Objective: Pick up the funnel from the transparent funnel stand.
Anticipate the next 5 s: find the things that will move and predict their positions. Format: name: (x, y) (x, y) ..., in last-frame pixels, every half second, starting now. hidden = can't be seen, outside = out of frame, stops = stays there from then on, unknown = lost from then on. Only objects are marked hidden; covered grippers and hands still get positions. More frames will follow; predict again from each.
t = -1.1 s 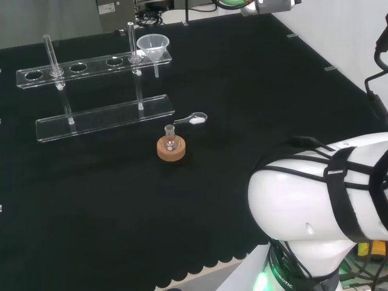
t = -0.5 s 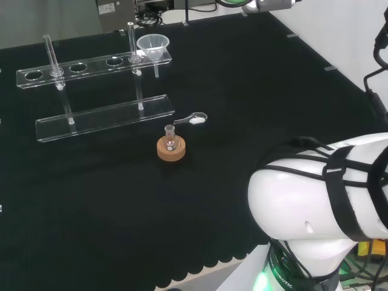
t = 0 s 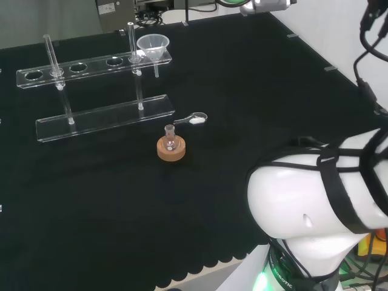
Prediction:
robot's hand: outside outside outside outside (172, 8) (164, 22) (153, 33) (147, 39) (147, 43) (147, 45) (148, 46)

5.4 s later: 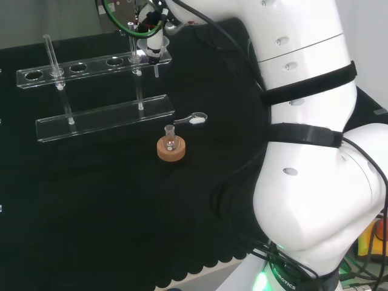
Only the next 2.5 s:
clear plastic funnel: (153, 50) (153, 50) (154, 50) (155, 46) (157, 32) (158, 21)
robot's hand: (150, 46) (150, 46) (150, 47) (155, 48) (157, 32) (160, 20)

